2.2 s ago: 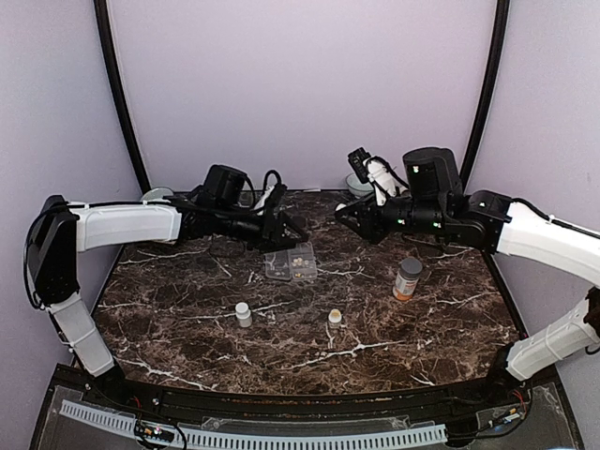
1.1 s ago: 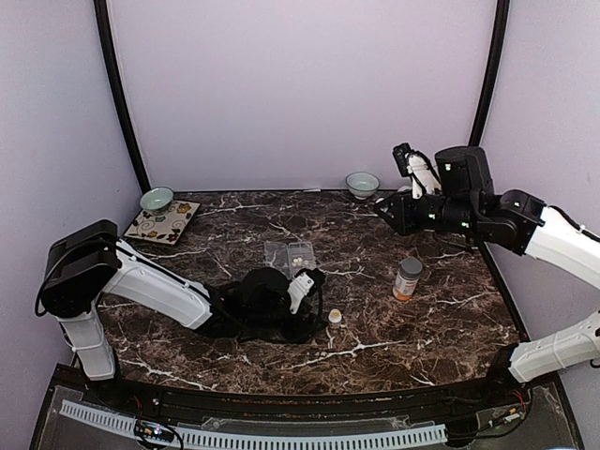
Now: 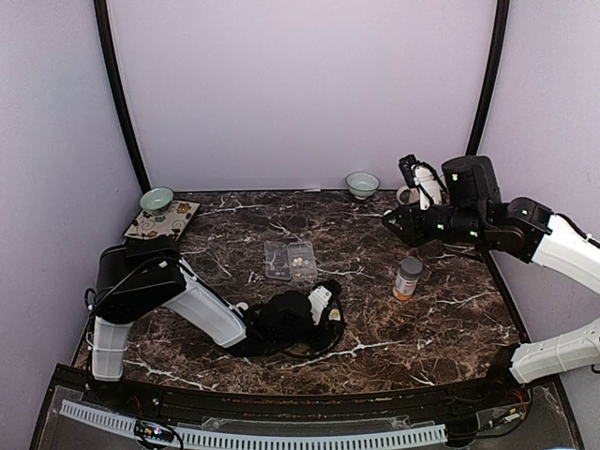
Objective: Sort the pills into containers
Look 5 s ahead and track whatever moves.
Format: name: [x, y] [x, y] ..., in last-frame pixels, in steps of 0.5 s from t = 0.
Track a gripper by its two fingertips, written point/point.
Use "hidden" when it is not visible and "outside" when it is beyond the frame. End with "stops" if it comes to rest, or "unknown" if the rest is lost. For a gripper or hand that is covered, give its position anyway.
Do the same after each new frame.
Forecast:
small white pill bottle: [335, 319] [335, 317] [336, 326] [333, 328] [326, 313] stops
white bottle cap: [387, 215] [386, 217] [384, 227] [383, 247] [374, 267] [372, 272] [369, 280] hidden hidden hidden hidden
robot's left gripper: [330, 313]/[345, 325] [335, 314]/[344, 321] [341, 327]/[348, 336] [333, 326]/[337, 336] [327, 311]/[331, 322] [330, 311]/[334, 321] [328, 305]/[333, 316] [326, 306]/[332, 320] [321, 297]/[329, 312] [311, 298]/[319, 313] [300, 295]/[308, 311]
robot's right gripper: [384, 219]/[393, 216] [383, 221]/[391, 218] [381, 229]/[389, 226] [380, 252]/[387, 249] [372, 270]/[379, 267] [370, 276]/[377, 273] [366, 284]/[374, 281] [363, 285]/[371, 282] [350, 282]/[358, 279] [335, 287]/[344, 283] [323, 298]/[332, 294]

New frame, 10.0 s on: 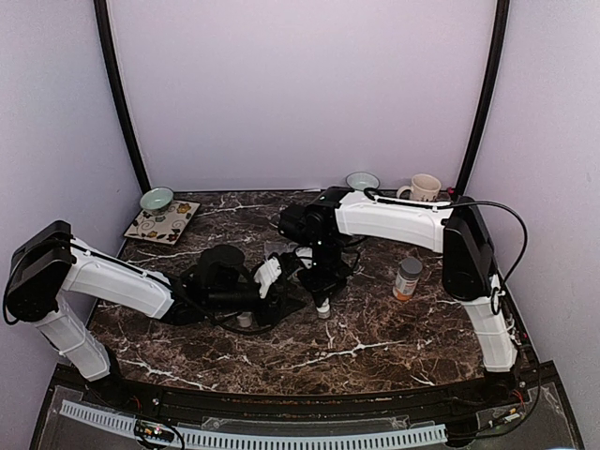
robot's left gripper: [296, 288]/[304, 304] [297, 289]/[305, 305] [297, 288]/[305, 304] [297, 289]/[305, 305] [297, 290]/[305, 306] [297, 292]/[305, 307] [296, 294]/[305, 309] [294, 296]/[302, 312] [294, 295]/[302, 310] [294, 295]/[303, 311] [297, 301]/[307, 319]

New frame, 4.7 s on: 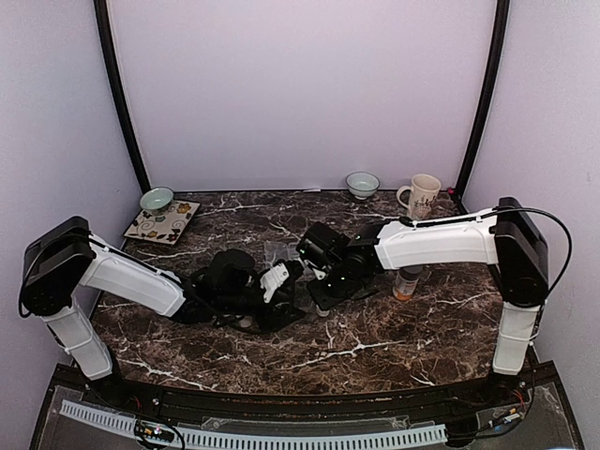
robot's left gripper: [294, 296]/[304, 315] [304, 299]/[315, 316] [311, 298]/[322, 314] [316, 295]/[328, 310] [313, 297]/[325, 310] [317, 298]/[326, 308] [318, 301]/[324, 308] [317, 302]/[323, 310] stops

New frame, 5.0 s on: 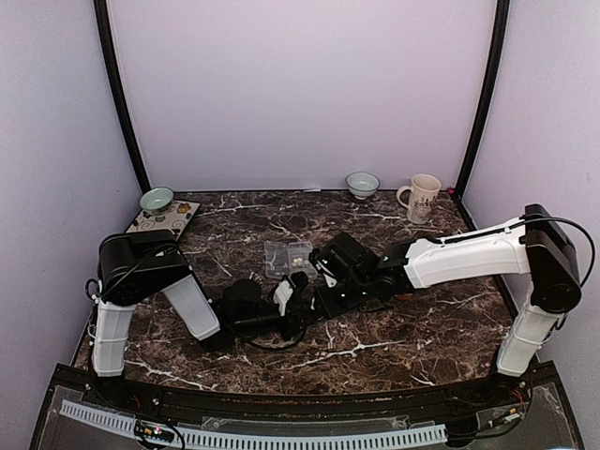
small white pill bottle: [312, 310] [316, 300] [319, 293] [318, 295] [318, 297] [318, 298] [319, 297] [319, 297] [318, 295] [316, 291] [315, 282]
white bottle cap: [314, 303] [317, 292] [321, 285] [320, 285] [320, 285] [320, 286] [321, 285] [322, 285] [322, 283] [321, 279] [319, 272]
robot's left gripper: [316, 306]/[321, 314] [316, 297]/[321, 305] [318, 292]/[322, 301] [320, 294]/[322, 304] [319, 292]/[321, 302] [318, 295]/[320, 304] [319, 292]/[321, 302] [319, 292]/[321, 301] [319, 291]/[321, 300] [316, 284]/[320, 294] [314, 281]/[319, 291]
robot's right gripper: [316, 307]/[330, 301] [322, 293]/[336, 287] [330, 280]/[343, 270] [323, 287]/[335, 274] [320, 291]/[332, 277] [317, 289]/[328, 276] [316, 288]/[327, 276] [316, 288]/[325, 278] [315, 287]/[321, 281] [312, 281]/[319, 277] [310, 279]/[319, 276]

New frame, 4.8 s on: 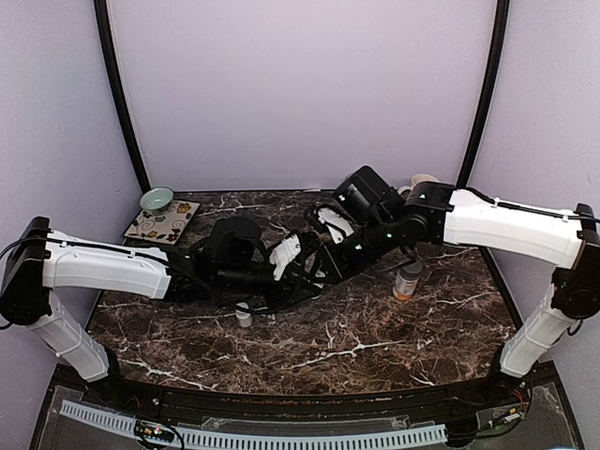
small white pill bottle: [316, 286] [313, 274] hidden [324, 278] [320, 280] [321, 284] [323, 290] [324, 294] [324, 293] [321, 285] [318, 276]
white bottle cap: [320, 275] [317, 265] [317, 260] [327, 266] [321, 268] [322, 271] [325, 276] [328, 279] [329, 279] hidden hidden
robot's left gripper: [315, 281]/[320, 291] [312, 273]/[319, 282] [315, 265]/[322, 274] [325, 272]/[330, 283] [320, 279]/[323, 289] [322, 279]/[324, 287] [325, 286]/[325, 294] [326, 288]/[326, 296] [325, 288]/[326, 296] [322, 282]/[325, 290] [316, 267]/[322, 274]
robot's right gripper: [310, 279]/[318, 276] [308, 270]/[318, 269] [307, 263]/[326, 261] [312, 262]/[330, 257] [328, 268]/[343, 258] [328, 276]/[340, 263] [324, 281]/[334, 268] [320, 281]/[328, 271] [319, 279]/[323, 273] [314, 273]/[321, 268] [309, 259]/[318, 256]

